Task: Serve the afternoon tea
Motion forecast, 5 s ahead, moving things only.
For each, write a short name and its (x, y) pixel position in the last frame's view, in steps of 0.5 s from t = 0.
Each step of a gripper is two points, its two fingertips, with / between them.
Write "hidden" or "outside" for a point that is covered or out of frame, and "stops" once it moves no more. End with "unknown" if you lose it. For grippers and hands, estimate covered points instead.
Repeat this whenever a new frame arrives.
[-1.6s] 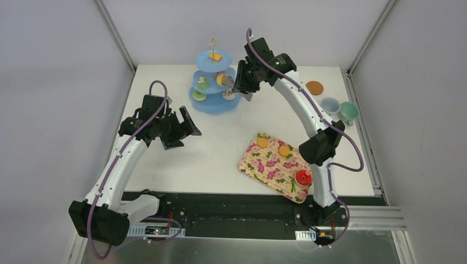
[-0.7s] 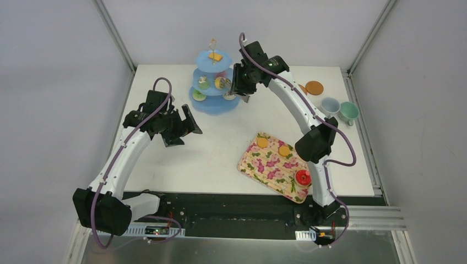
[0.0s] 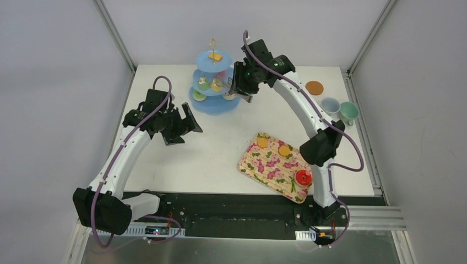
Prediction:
metal tongs: (233, 89) (258, 120) (277, 145) (274, 147) (273, 146) (253, 102) (237, 81) (231, 76) (239, 81) (266, 99) (290, 148)
round orange biscuit: (262, 142) (262, 142) (262, 142) (263, 141) (263, 140) (242, 89) (227, 65) (221, 62) stops
robot's left gripper: (185, 140)/(202, 130) (191, 136)/(206, 126) (192, 137)/(207, 126) (192, 138)/(207, 127) (192, 138)/(207, 127) (192, 138)/(207, 127) (190, 141)/(205, 131) (189, 143)/(204, 133) (189, 142)/(204, 132) (191, 139)/(206, 129) (195, 140)/(209, 128)
robot's right gripper: (231, 92)/(240, 92) (270, 135)/(279, 134) (271, 151)/(281, 148) (269, 154)/(279, 150) (270, 153)/(277, 150) (252, 107)/(259, 105) (232, 77)/(239, 75) (230, 78)/(238, 75) (228, 75)/(237, 71) (261, 102)/(271, 99) (284, 157)/(295, 156)

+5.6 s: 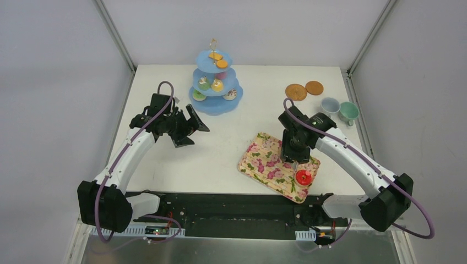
metal tongs: (291, 157) (290, 156) (286, 151) (244, 114) (217, 76) (218, 75) (218, 74) (260, 107) (295, 152) (307, 170) (307, 174)
round orange biscuit: hidden hidden hidden (235, 103) (202, 63) stops
robot's right gripper: (284, 163)/(295, 164) (281, 161)/(292, 162) (280, 158)/(287, 158) (241, 117)/(247, 116) (215, 80)/(222, 79) (218, 79)/(225, 78) (216, 76)/(225, 75) (250, 107)/(259, 104) (290, 163)/(301, 165) (300, 171)/(312, 175) (298, 178)/(311, 183)

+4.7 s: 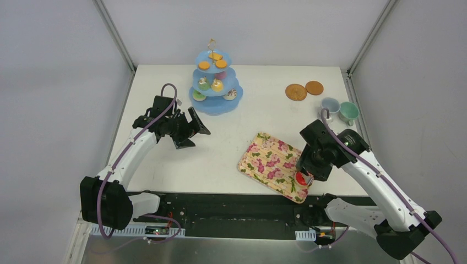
metal tongs: (307, 172) (306, 176) (297, 176) (288, 176) (281, 178) (263, 155) (240, 126) (227, 115) (220, 111) (218, 109) (230, 119)
red donut: (304, 177) (303, 177) (291, 177) (278, 177) (274, 176) (257, 147) (233, 115) (220, 105) (215, 101) (212, 101) (210, 102)
robot's left gripper: (196, 143)/(210, 132) (196, 143)/(210, 132) (196, 143)/(210, 132) (196, 142)/(210, 131) (197, 143)/(210, 131) (196, 144)/(210, 132) (189, 145)/(204, 134) (183, 149)/(199, 138) stops
robot's right gripper: (298, 174)/(311, 178) (298, 179)/(312, 184) (277, 171)/(289, 176) (275, 173)/(289, 176) (273, 185)/(287, 185) (270, 167)/(279, 166) (237, 128)/(245, 127) (223, 116)/(230, 115) (219, 114)/(226, 112) (214, 111)/(224, 108) (219, 120)/(229, 116)

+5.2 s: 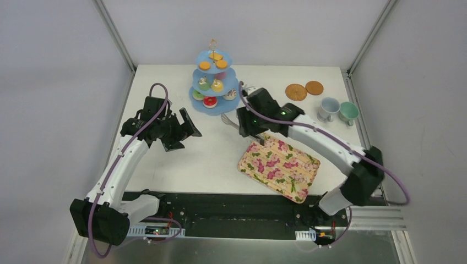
metal tongs: (242, 129) (278, 162) (273, 172) stops
larger brown coaster: (296, 92) (296, 92) (296, 92) (296, 92) (296, 92) hidden (295, 92) (291, 92) (267, 91) (259, 90) (258, 88)
robot's left gripper: (185, 145)/(201, 135) (191, 142)/(206, 131) (192, 142)/(206, 130) (192, 141)/(206, 130) (191, 143)/(206, 131) (192, 142)/(206, 130) (187, 119)/(205, 112) (174, 103)/(195, 102) (175, 97)/(196, 96) (176, 93)/(197, 93) (176, 96)/(196, 97)
robot's right gripper: (240, 133)/(250, 128) (274, 169)/(285, 167) (268, 183)/(280, 181) (262, 182)/(277, 181) (259, 173)/(278, 170) (271, 115)/(291, 119) (295, 85)/(301, 88) (297, 89)/(298, 90) (266, 88)/(267, 89) (258, 81)/(262, 84) (268, 67)/(281, 72)

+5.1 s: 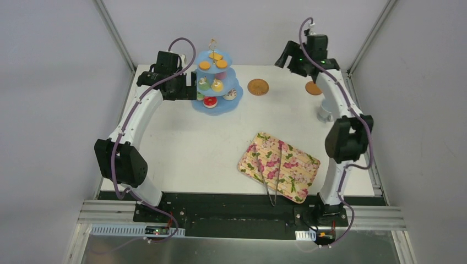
light blue cup: (328, 109) (328, 109) (328, 109) (328, 108) (316, 96) (292, 86) (270, 79) (260, 78) stops
robot's right gripper: (277, 65)/(293, 68) (322, 112)/(338, 114) (327, 120)/(337, 122) (330, 119)/(334, 120) (317, 107)/(319, 107) (275, 81)/(277, 80) (266, 82)/(268, 82) (262, 85)/(264, 84) (261, 85)/(263, 85) (268, 68)/(284, 66) (325, 70)/(329, 72)

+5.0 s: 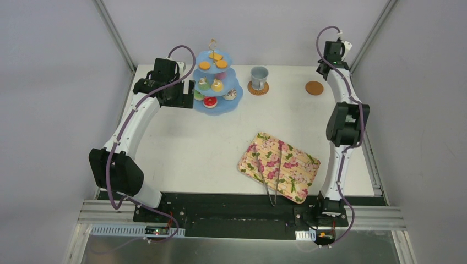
smaller brown coaster: (314, 88) (314, 88) (314, 88) (296, 97) (278, 107) (264, 111) stops
robot's right gripper: (326, 69)/(330, 71) (318, 86)/(319, 86) (314, 88)/(317, 89) (301, 94)/(304, 95) (269, 110)/(272, 111) (255, 109)/(258, 110) (252, 107)/(255, 108) (268, 88)/(277, 90) (337, 103)/(350, 106) (352, 121)/(364, 121) (349, 126)/(360, 126)

